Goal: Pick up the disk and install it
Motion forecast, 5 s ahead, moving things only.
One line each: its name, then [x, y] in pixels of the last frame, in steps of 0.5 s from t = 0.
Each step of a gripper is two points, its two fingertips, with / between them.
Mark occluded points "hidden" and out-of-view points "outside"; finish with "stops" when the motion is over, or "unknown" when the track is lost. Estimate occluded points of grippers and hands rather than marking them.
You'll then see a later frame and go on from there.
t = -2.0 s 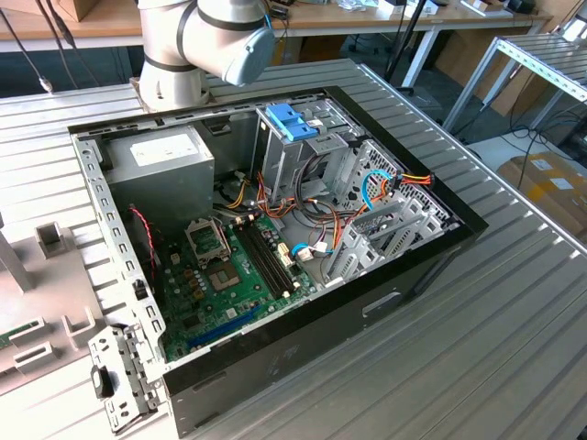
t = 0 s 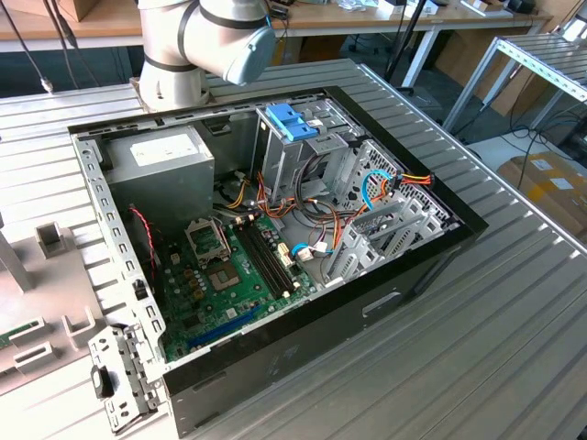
hard disk in blue caddy: hidden hidden hidden hidden [2, 82] [3, 77] [4, 72] [6, 67] [8, 64] [11, 62] [15, 61]

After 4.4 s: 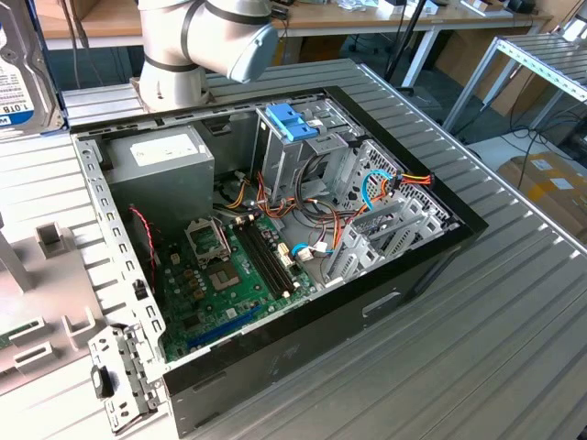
hard disk in blue caddy: [10, 62] [14, 61] [19, 61] [23, 60] [31, 60] [37, 60] [43, 61] [48, 62] [52, 63] [57, 64] [62, 66]
gripper: outside outside outside outside outside outside outside outside/[5, 62] [5, 46]/[11, 64] [10, 48]/[16, 65] [15, 49]/[22, 67]

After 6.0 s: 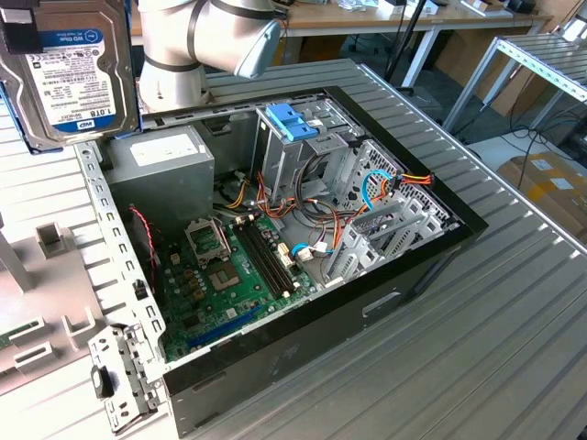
hard disk in blue caddy: [75, 69] [82, 71] [89, 73] [95, 75] [101, 77] [108, 78] [115, 80] [123, 82] [130, 83] [136, 84] [143, 86]
gripper: [30, 53]/[38, 70] [37, 54]/[45, 72] [46, 57]/[54, 75] [52, 59]/[61, 77] [59, 61]/[68, 79] [71, 64]/[80, 82] [82, 67]/[92, 85] [89, 68]/[99, 86] [96, 69]/[106, 87] [103, 70]/[114, 88] [111, 72]/[122, 89]

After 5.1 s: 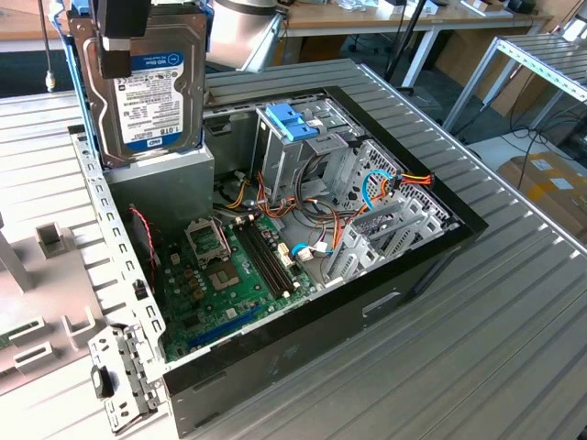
hard disk in blue caddy: [144, 86] [150, 87] [157, 89] [164, 90] [171, 91] [178, 93] [186, 94] [194, 95] [205, 97] [211, 99] [219, 101]
gripper: [112, 72]/[123, 90] [120, 73]/[131, 91] [128, 74]/[139, 92] [136, 75]/[147, 93] [144, 77]/[156, 95] [152, 79]/[164, 96] [161, 81]/[174, 99] [168, 82]/[181, 100] [177, 84]/[191, 102] [186, 86]/[200, 104] [193, 88]/[207, 106]

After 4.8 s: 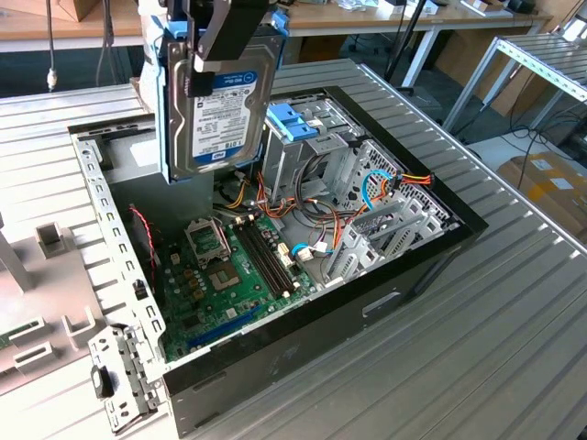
hard disk in blue caddy: [216, 100] [223, 102] [231, 104] [238, 106] [245, 108] [252, 109] [259, 111] [265, 113] [272, 115] [278, 117] [284, 119]
gripper: [190, 87]/[204, 105] [198, 89]/[212, 107] [207, 91]/[221, 109] [213, 93]/[227, 111] [219, 94]/[234, 113] [226, 96]/[241, 114] [236, 98]/[251, 116] [244, 100]/[260, 118] [251, 102]/[267, 120] [258, 103]/[273, 121] [264, 104]/[280, 123]

